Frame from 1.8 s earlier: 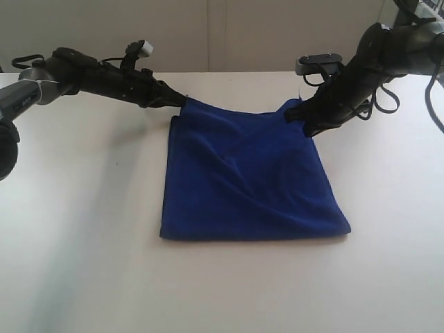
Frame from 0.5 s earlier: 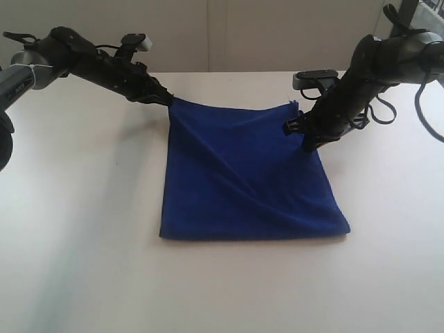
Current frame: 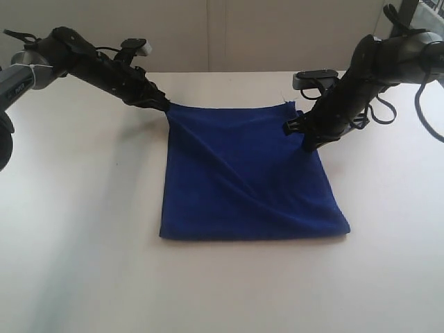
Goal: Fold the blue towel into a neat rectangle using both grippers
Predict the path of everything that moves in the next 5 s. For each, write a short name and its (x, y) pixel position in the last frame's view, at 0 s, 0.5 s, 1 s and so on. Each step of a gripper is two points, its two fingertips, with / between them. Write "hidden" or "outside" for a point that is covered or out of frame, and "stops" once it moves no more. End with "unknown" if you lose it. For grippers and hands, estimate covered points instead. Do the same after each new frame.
robot's left gripper: (170, 106)/(171, 106) (163, 104)/(178, 105) (161, 97)/(171, 97) (161, 104)/(170, 103) (157, 112)/(166, 111) (159, 125)/(169, 127) (170, 160)/(180, 165) (169, 161)/(179, 166) (172, 158)/(183, 163) (172, 165)/(180, 169) (168, 163)/(170, 164)
robot's right gripper: (307, 151)/(307, 151) (306, 149)/(306, 149) (301, 100)/(301, 100) (289, 112)/(289, 112) (297, 117)/(297, 117) stops

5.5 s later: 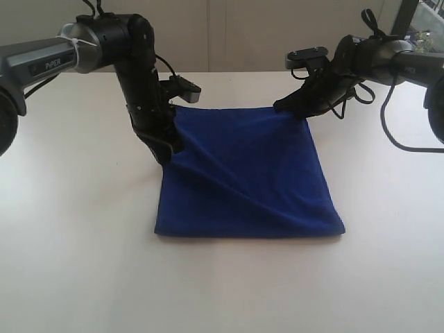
robot's left gripper: (167, 159)/(168, 160) (163, 163)/(165, 164) (165, 164)/(166, 165) (165, 167)/(166, 168) (164, 167)/(166, 168) (154, 156)/(170, 168) (147, 148)/(162, 152) (153, 203)/(155, 203) (171, 212)/(174, 212) (163, 240)/(165, 240) (159, 255)/(161, 255)
robot's right gripper: (297, 118)/(297, 118) (297, 118)/(297, 118) (297, 118)/(297, 118) (302, 117)/(302, 117) (302, 113)/(302, 113) (310, 104)/(310, 104) (320, 139)/(320, 139) (310, 171)/(311, 171) (313, 189)/(313, 189) (317, 194)/(317, 194) (329, 194)/(330, 194)

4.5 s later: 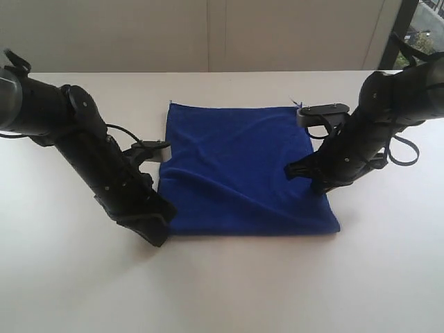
blue towel: (241, 173) (248, 174) (248, 174) (248, 174) (240, 182) (241, 182) (240, 182) (239, 182) (238, 184) (236, 187) (234, 189)
robot's left gripper: (163, 240)/(165, 240) (159, 255)/(161, 255) (165, 193)/(167, 193) (186, 223)/(188, 224) (167, 235)/(169, 236) (166, 236)/(167, 237) (165, 237)/(167, 238) (165, 237)/(167, 238) (162, 238)/(164, 239) (157, 240)/(158, 242) (155, 240)/(157, 241)
robot's right gripper: (317, 194)/(317, 194) (329, 194)/(330, 194) (329, 194)/(329, 194) (329, 191)/(329, 191) (287, 191)/(287, 191) (305, 189)/(305, 189) (302, 173)/(302, 173) (240, 183)/(240, 183) (250, 175)/(250, 175) (272, 173)/(272, 173) (298, 179)/(298, 179)

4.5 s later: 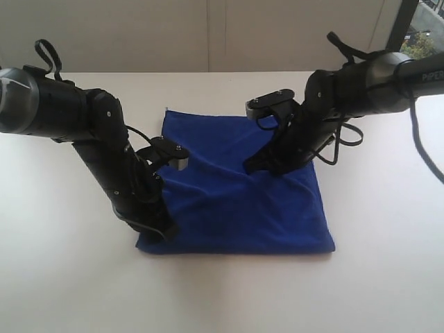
robot's left gripper: (157, 240)/(158, 242) (155, 240)/(157, 241) (153, 218)/(155, 219) (153, 221)/(155, 222) (149, 231)/(151, 232) (143, 207)/(145, 208) (145, 202)/(146, 204) (145, 215)/(150, 230) (156, 215)/(161, 250) (156, 224)/(159, 259) (152, 218)/(154, 254)
robot's right gripper: (272, 173)/(272, 173) (298, 179)/(298, 179) (318, 165)/(318, 165) (301, 232)/(301, 232) (320, 254)/(320, 254) (331, 249)/(331, 249) (340, 208)/(340, 207) (339, 249)/(343, 234) (333, 270)/(336, 245) stops

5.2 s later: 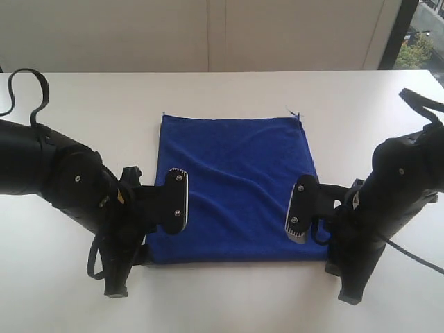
blue towel: (237, 194) (237, 194) (237, 194) (234, 197) (228, 205) (226, 207) (226, 207) (225, 208) (225, 205) (225, 190) (220, 180)
robot's left gripper: (151, 227)/(153, 263) (156, 228)/(157, 264) (156, 236)/(156, 272) (161, 248)/(161, 258) (149, 255)/(149, 260) (146, 259)/(146, 265) (146, 259)/(146, 264) (146, 259)/(146, 264) (131, 268)/(131, 273) (133, 192)/(135, 197) (145, 134)/(148, 138)
robot's right gripper: (333, 274)/(336, 249) (333, 273)/(336, 248) (333, 273)/(336, 248) (334, 266)/(335, 255) (342, 253)/(342, 253) (332, 281)/(332, 264) (326, 290)/(323, 268) (324, 279)/(324, 277) (334, 268)/(334, 267) (323, 190)/(323, 189) (306, 141)/(307, 140)

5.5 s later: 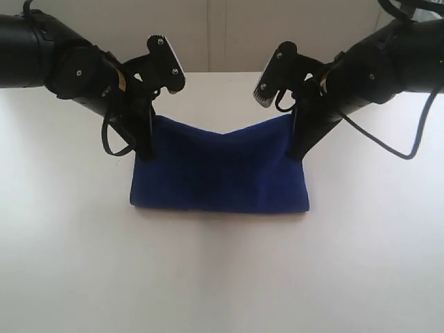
blue towel: (219, 169) (219, 161) (220, 160) (221, 152) (222, 155) (221, 156) (219, 157) (217, 159) stops
robot's left gripper: (153, 118)/(155, 122) (156, 113)/(158, 117) (162, 117)/(164, 120) (158, 105)/(160, 109) (162, 121)/(164, 124) (163, 120)/(165, 124) (150, 109)/(152, 112) (154, 113)/(156, 117) (144, 106)/(158, 128) (127, 90)/(129, 91) (148, 129)/(151, 129)
robot's right gripper: (298, 120)/(299, 119) (293, 115)/(293, 114) (285, 113)/(286, 112) (296, 109)/(296, 109) (294, 110)/(295, 109) (291, 124)/(291, 123) (288, 118)/(288, 117) (286, 117)/(288, 113) (283, 120)/(291, 109) (290, 93)/(290, 93) (269, 123)/(269, 123)

